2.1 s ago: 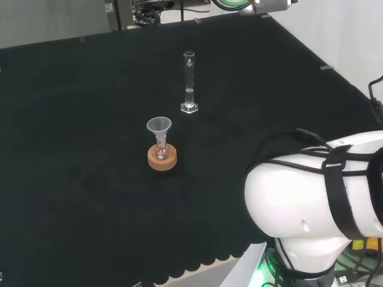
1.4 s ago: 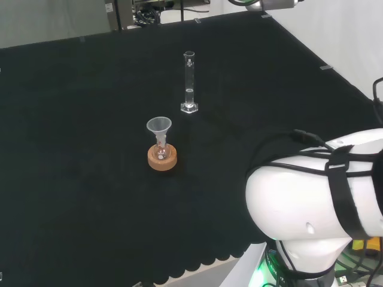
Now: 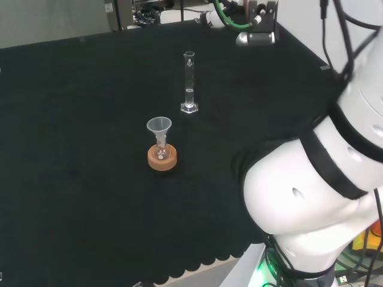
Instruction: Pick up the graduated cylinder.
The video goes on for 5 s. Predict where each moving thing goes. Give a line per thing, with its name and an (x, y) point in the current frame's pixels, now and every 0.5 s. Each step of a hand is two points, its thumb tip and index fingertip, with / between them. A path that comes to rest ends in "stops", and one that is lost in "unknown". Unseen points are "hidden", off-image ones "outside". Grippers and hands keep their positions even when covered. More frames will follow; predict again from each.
white and black robot hand: (202, 19)/(208, 1) (214, 32)/(220, 11) (207, 8)/(210, 0) outside outside outside (207, 66)/(207, 44) (202, 73)/(199, 52) (198, 80)/(192, 58) (194, 84)/(187, 61) (191, 84)/(183, 61)

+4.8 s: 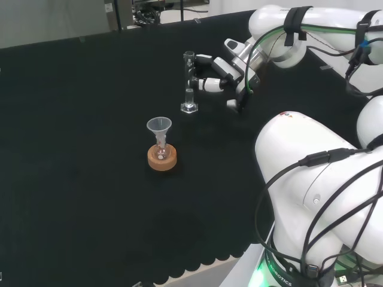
glass graduated cylinder: (189, 83) (189, 83) (189, 83) (189, 83) (189, 83) (189, 83) (189, 83) (189, 83) (188, 83) (191, 80) (195, 76)
white and black robot hand: (193, 83)/(186, 60) (187, 84)/(180, 63) (187, 86)/(179, 64) (186, 87)/(178, 66) (186, 87)/(177, 68) (187, 87)/(178, 70) (188, 87)/(179, 71) (187, 87)/(179, 73) (186, 87)/(178, 76) (188, 84)/(181, 74) (190, 80)/(185, 71)

